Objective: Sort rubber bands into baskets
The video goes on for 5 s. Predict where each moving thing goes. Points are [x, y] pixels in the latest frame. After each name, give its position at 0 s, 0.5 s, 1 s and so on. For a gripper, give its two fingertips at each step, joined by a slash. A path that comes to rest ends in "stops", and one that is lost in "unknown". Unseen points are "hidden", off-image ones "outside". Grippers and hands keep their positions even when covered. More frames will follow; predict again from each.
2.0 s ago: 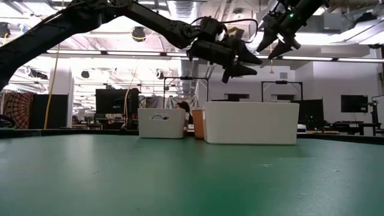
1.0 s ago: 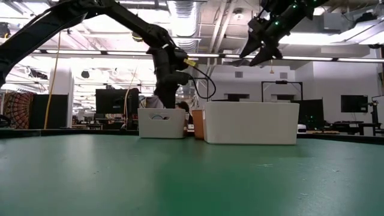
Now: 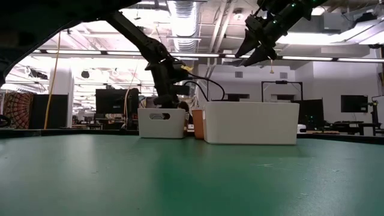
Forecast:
robot's left gripper: [176, 123]/[174, 125] [175, 124]/[174, 125] [157, 113]/[157, 112] [158, 110]/[161, 108] [146, 122]/[150, 120] [152, 128]/[154, 126] [156, 121]/[156, 121] [158, 104]/[159, 103] [158, 112]/[164, 109] [156, 124]/[155, 122] [155, 132]/[151, 131]
robot's right gripper: [236, 57]/[244, 66] [235, 56]/[243, 65] [235, 56]/[243, 65] [232, 52]/[240, 61] [230, 48]/[237, 60] [229, 47]/[237, 58] [230, 37]/[238, 47] [229, 35]/[237, 45] [227, 32]/[235, 42] stops

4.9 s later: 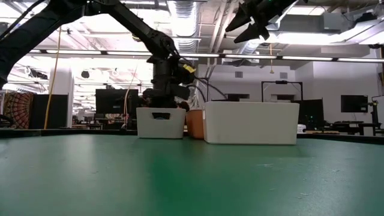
tangle of blue rubber bands: hidden hidden hidden [166, 109] [168, 98] [171, 84] [167, 80] [163, 92] [163, 98] [161, 97] [159, 97]
thick black rubber band: hidden hidden hidden [164, 109] [166, 97] [168, 84] [165, 79] [162, 89] [162, 96] stops
robot's left gripper: [161, 128]/[156, 127] [157, 137]/[153, 138] [157, 135]/[157, 135] [165, 106]/[165, 106] [171, 78]/[171, 78] [174, 70]/[174, 70] [175, 63]/[175, 63] [165, 84]/[165, 84] [162, 88]/[162, 88] [166, 86]/[166, 86] [162, 86]/[162, 86]

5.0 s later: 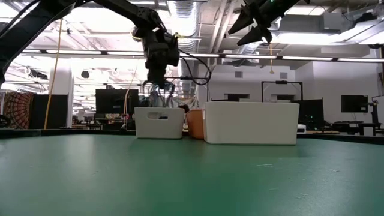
tangle of blue rubber bands: [159, 97] [165, 90] [166, 87] [174, 82] [172, 84] [164, 95] [163, 97] hidden hidden hidden hidden
thick black rubber band: [159, 95] [163, 88] [162, 86] [170, 84] [168, 83] [161, 93] [160, 94] hidden hidden hidden hidden
robot's left gripper: [162, 87]/[162, 87] [167, 78]/[167, 78] [170, 75]/[170, 75] [179, 69]/[180, 68] [179, 73]/[179, 73] [165, 84]/[165, 84] [163, 85]/[164, 84] [162, 87]/[163, 84] [167, 95]/[169, 93] [173, 119]/[176, 117] [173, 126]/[173, 126]
robot's right gripper: [229, 34]/[237, 45] [224, 38]/[230, 49] [201, 59]/[207, 69] [197, 61]/[206, 71] [211, 48]/[219, 59] [205, 56]/[213, 67] [202, 54]/[210, 66] [202, 54]/[210, 66] [202, 54]/[210, 66] [213, 39]/[221, 50] [221, 36]/[229, 48]

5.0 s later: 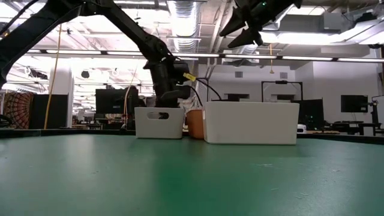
thick black rubber band: hidden [176, 94] [184, 63] [223, 75] [254, 94] hidden hidden hidden hidden hidden hidden
robot's left gripper: [172, 127]/[173, 127] [182, 88]/[182, 88] [198, 46]/[198, 46] [230, 54]/[230, 54] [252, 78]/[252, 78] [254, 98]/[259, 93] [214, 89]/[218, 85] [168, 109]/[171, 106] [165, 120]/[166, 119] [162, 123]/[162, 123] [162, 125]/[162, 125]
robot's right gripper: [221, 36]/[228, 47] [223, 40]/[230, 50] [219, 46]/[227, 55] [239, 24]/[248, 34] [245, 25]/[254, 35] [245, 25]/[254, 35] [245, 25]/[254, 36] [245, 27]/[255, 37] [245, 26]/[254, 36] [244, 24]/[253, 35] [242, 21]/[252, 32]

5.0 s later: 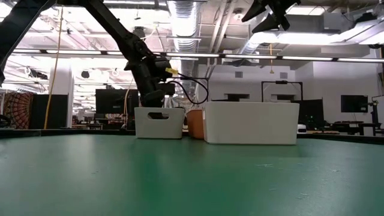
robot's left gripper: [162, 125]/[162, 125] [165, 115]/[165, 115] [157, 121]/[160, 120] [160, 121]/[161, 121] [160, 122]/[162, 121] [156, 127]/[157, 127] [160, 123]/[160, 123] [169, 110]/[169, 110] [173, 120]/[174, 121] [166, 128]/[166, 129] [167, 129]/[167, 129]

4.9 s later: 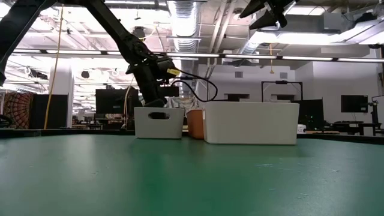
thin beige rubber band: hidden hidden hidden hidden [164, 118] [163, 106] [162, 94] [161, 88] [164, 86] [169, 85] [168, 85]
robot's left gripper: [167, 129]/[167, 129] [173, 120]/[173, 120] [172, 126]/[176, 125] [169, 130]/[169, 130] [173, 108]/[173, 108] [161, 97]/[161, 97] [165, 82]/[165, 82] [165, 74]/[165, 74] [167, 72]/[167, 72] [174, 68]/[174, 68] [175, 68]/[175, 68]
robot's right gripper: [240, 18]/[249, 29] [240, 18]/[249, 29] [240, 18]/[249, 29] [240, 18]/[249, 29] [241, 23]/[251, 34] [219, 43]/[227, 53] [191, 58]/[199, 69] [175, 68]/[183, 77] [177, 74]/[185, 80] [176, 73]/[184, 79] [179, 76]/[181, 77]

